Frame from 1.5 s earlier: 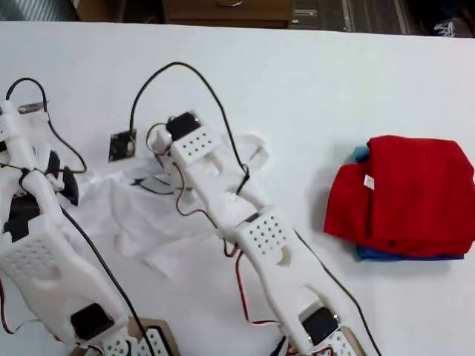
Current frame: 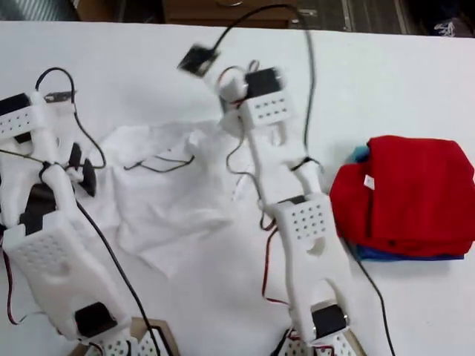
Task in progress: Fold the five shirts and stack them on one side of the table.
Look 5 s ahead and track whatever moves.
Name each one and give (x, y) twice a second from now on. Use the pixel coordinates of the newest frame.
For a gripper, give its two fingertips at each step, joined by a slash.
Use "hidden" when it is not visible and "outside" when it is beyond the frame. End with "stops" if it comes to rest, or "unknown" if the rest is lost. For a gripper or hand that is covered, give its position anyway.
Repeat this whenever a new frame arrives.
right gripper: (242, 139)/(259, 132) (215, 150)/(246, 144) (209, 157)/(240, 152) (208, 159)/(235, 154) (211, 159)/(226, 156) (217, 157)/(224, 155) (221, 155)/(228, 154) (226, 153)/(232, 151) (233, 149)/(239, 148) (230, 153)/(238, 151) (225, 158)/(232, 156)

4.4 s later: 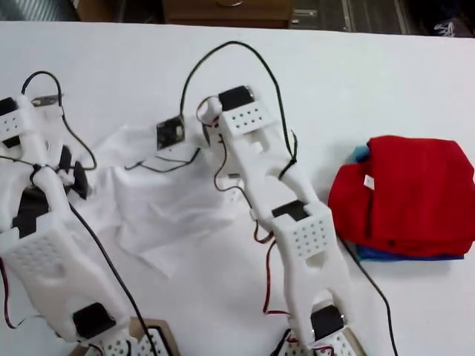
right gripper: (231, 152)/(240, 151) (226, 157)/(233, 155) (224, 158)/(231, 156) (227, 154)/(234, 152) (231, 151)/(237, 149) (236, 145)/(242, 144) (245, 140)/(251, 139) (237, 132)/(247, 131) (229, 143)/(253, 139) (226, 154)/(248, 149) (239, 152)/(256, 147)

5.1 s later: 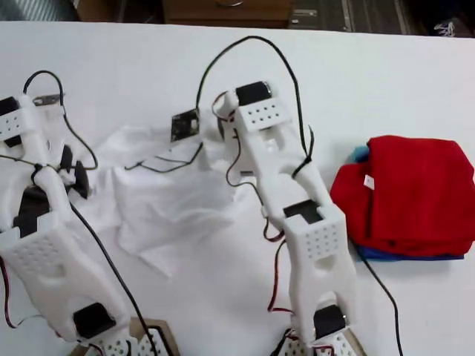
white printed T-shirt: (160, 189) (160, 189) (160, 189) (160, 189) (161, 187) (167, 184) (197, 176) (213, 171) (213, 173) (205, 186) (198, 200)
left gripper: (83, 195)/(87, 198) (83, 195)/(87, 198) (83, 195)/(87, 198) (83, 195)/(87, 198) (76, 171)/(81, 174) (73, 148)/(78, 151) (105, 166)/(110, 170) (136, 154)/(140, 156) (140, 148)/(144, 151) (122, 180)/(126, 183) (103, 211)/(108, 214)
right gripper: (241, 151)/(258, 147) (243, 151)/(262, 147) (245, 154)/(257, 150) (247, 153)/(254, 151) (258, 129)/(264, 129) (273, 98)/(279, 100) (309, 59)/(315, 62) (312, 62)/(318, 65) (312, 67)/(318, 70) (312, 98)/(318, 101) (312, 128)/(318, 132)

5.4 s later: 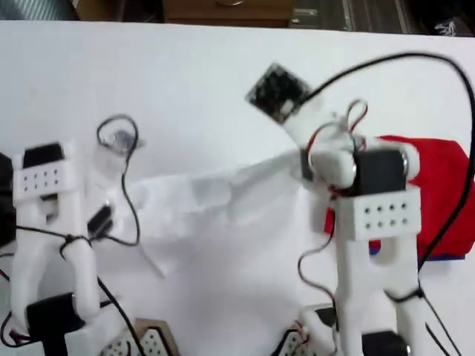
white printed T-shirt: (191, 211) (189, 217) (193, 217) (193, 217) (193, 217) (193, 217) (193, 217) (193, 217) (193, 216) (192, 213) (186, 194)
left gripper: (89, 236)/(94, 240) (83, 221)/(89, 225) (96, 226)/(122, 265) (108, 211)/(128, 254) (111, 215)/(129, 256) (113, 218)/(130, 259) (114, 219)/(130, 259) (112, 214)/(129, 252) (112, 224)/(126, 258) (109, 229)/(115, 237) (79, 191)/(84, 195)
right gripper: (312, 152)/(318, 156) (304, 162)/(311, 167) (307, 162)/(313, 167) (307, 162)/(313, 167) (306, 162)/(312, 166) (305, 161)/(312, 165) (304, 160)/(311, 165) (304, 160)/(311, 165) (304, 159)/(311, 164) (303, 154)/(310, 158) (305, 111)/(313, 114)

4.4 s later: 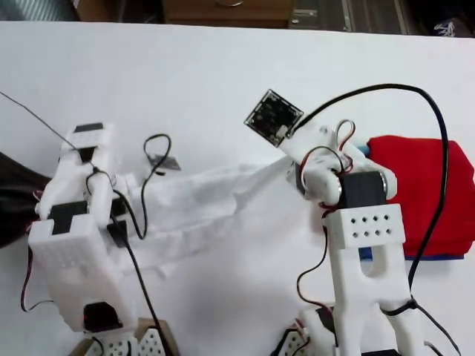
white printed T-shirt: (193, 215) (188, 201) (179, 164) (191, 140) (207, 150) (163, 194) (120, 237) (109, 248) (108, 248) (111, 244) (127, 224)
left gripper: (114, 237)/(121, 247) (86, 197)/(91, 202) (49, 166)/(53, 171) (15, 168)/(19, 174) (2, 209)/(6, 215) (4, 232)/(8, 238) (6, 255)/(10, 261) (10, 280)/(14, 286) (10, 287)/(15, 293) (12, 279)/(17, 285) (21, 237)/(26, 242)
right gripper: (304, 156)/(310, 161) (304, 129)/(311, 132) (308, 41)/(321, 42) (341, 0)/(359, 0) (377, 14)/(401, 12) (297, 83)/(324, 74) (216, 153)/(247, 136) (151, 193)/(176, 174) (112, 222)/(132, 208) (116, 222)/(122, 219) (163, 159)/(169, 156)

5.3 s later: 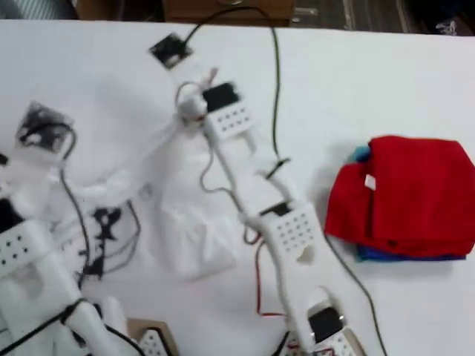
white printed T-shirt: (136, 211) (137, 211) (137, 211) (137, 211) (137, 211) (137, 211) (137, 211) (135, 210) (139, 199) (172, 179) (213, 181)
left gripper: (26, 211)/(31, 216) (53, 222)/(59, 227) (55, 222)/(60, 227) (55, 222)/(60, 227) (55, 222)/(60, 227) (55, 222)/(60, 227) (55, 222)/(60, 227) (49, 217)/(54, 221) (36, 193)/(42, 198) (27, 173)/(33, 177) (22, 178)/(27, 182)
right gripper: (191, 122)/(197, 118) (191, 123)/(206, 114) (202, 131)/(229, 117) (181, 140)/(208, 127) (179, 138)/(199, 127) (176, 141)/(188, 134) (182, 138)/(188, 135) (197, 124)/(203, 121) (214, 91)/(222, 88) (283, 59)/(296, 57) (389, 76)/(407, 76)

